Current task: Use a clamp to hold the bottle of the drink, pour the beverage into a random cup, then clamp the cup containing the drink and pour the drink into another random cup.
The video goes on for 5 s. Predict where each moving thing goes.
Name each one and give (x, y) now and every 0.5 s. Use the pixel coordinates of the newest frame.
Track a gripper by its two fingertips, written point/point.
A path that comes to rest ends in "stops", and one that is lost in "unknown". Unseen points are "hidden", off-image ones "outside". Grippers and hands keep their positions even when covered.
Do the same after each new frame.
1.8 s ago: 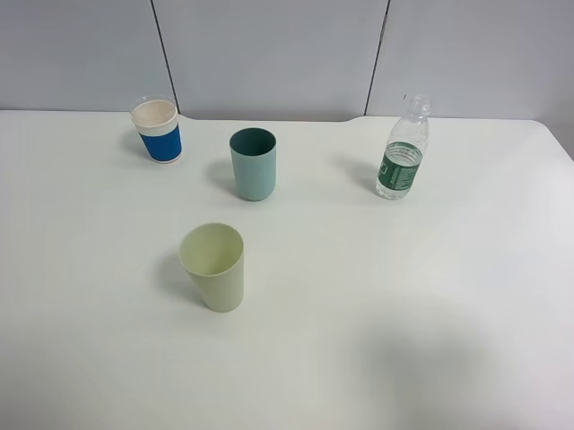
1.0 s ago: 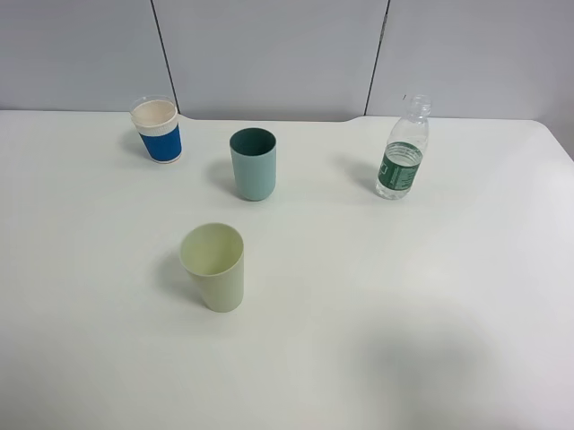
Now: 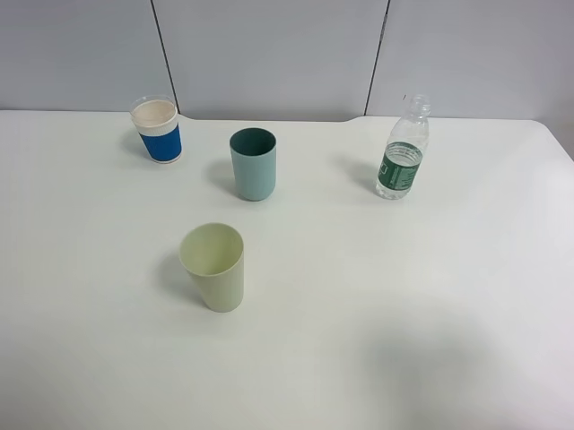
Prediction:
black robot gripper: outside outside outside outside outside outside (517, 160)/(522, 151) (489, 166)/(494, 158) (451, 178)/(457, 169) (430, 190)/(437, 183) (409, 189)/(447, 176)

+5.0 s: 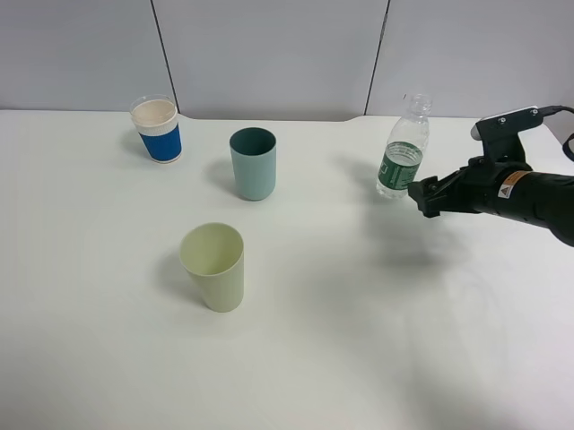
clear plastic bottle with green label: (403, 150) (403, 150) (403, 150) (403, 150) (404, 150) (406, 148) (410, 136) (379, 114) (345, 86) (326, 73) (312, 69)
black robot gripper: (409, 189)/(447, 176) (402, 183)/(448, 164) (397, 179)/(443, 161) (384, 168)/(430, 149) (379, 166)/(424, 148) (383, 166)/(420, 151) (388, 155)/(424, 141) (360, 135)/(394, 123) (329, 109)/(360, 95) (313, 96)/(342, 79) (302, 91)/(328, 70)

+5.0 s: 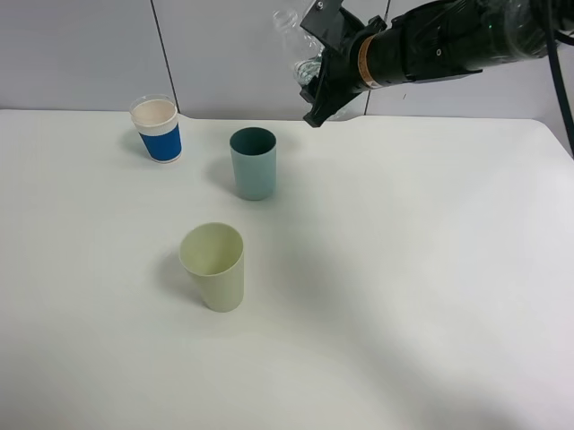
clear plastic bottle with green label: (312, 68) (307, 76) (300, 90) (305, 88) (309, 87) (311, 85) stops
black robot gripper: (302, 90)/(328, 70) (300, 97)/(321, 72) (296, 111)/(309, 76) (303, 110)/(311, 73) (309, 109)/(313, 70) (314, 107)/(314, 68) (316, 106)/(314, 67) (320, 105)/(314, 66) stops

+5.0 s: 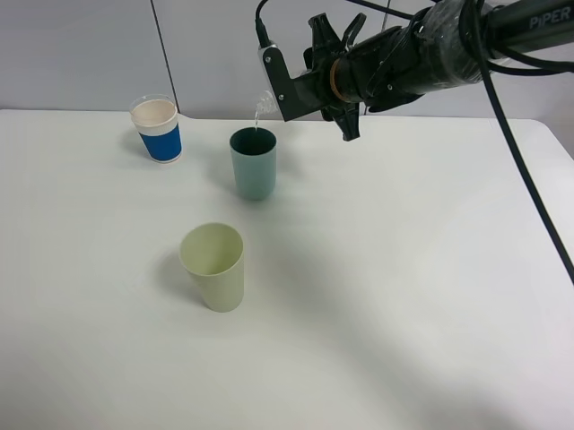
black robot gripper: (324, 105)/(313, 66) (325, 104)/(313, 66) (326, 104)/(312, 66) (327, 103)/(312, 66) (329, 102)/(311, 66) (331, 101)/(310, 66) (332, 101)/(310, 66) (334, 100)/(310, 66) stops

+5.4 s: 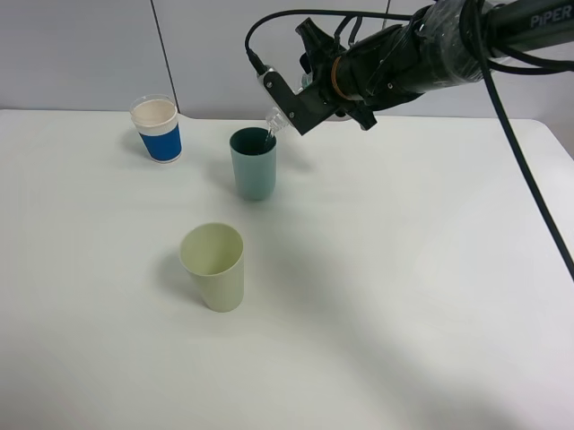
clear plastic bottle with green label: (319, 88) (318, 84) (316, 79) (316, 72) (317, 65) (329, 74) (359, 98) (375, 125) (372, 153) (373, 162) (373, 162)
black robot gripper: (338, 98)/(309, 68) (325, 102)/(317, 65) (308, 98)/(328, 67) (300, 86)/(335, 69) (297, 79)/(338, 69) (308, 101)/(349, 85) (335, 120)/(377, 107) (349, 142)/(391, 131) (349, 169)/(390, 158) (349, 175)/(392, 162) (346, 165)/(396, 150)

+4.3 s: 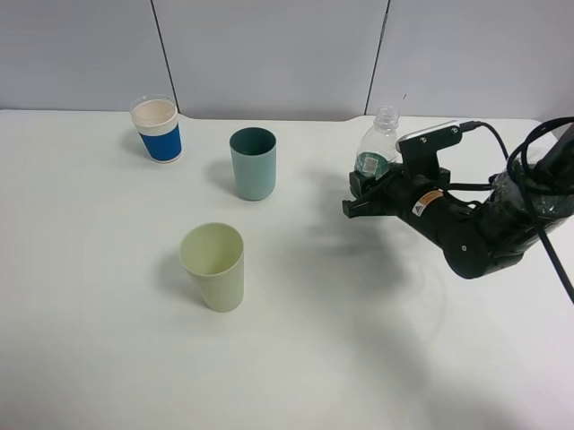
black robot gripper: (351, 178)/(391, 167) (347, 168)/(394, 154) (343, 159)/(398, 142) (345, 126)/(408, 107) (364, 70)/(441, 27) (435, 41)/(527, 3) outside outside outside outside outside

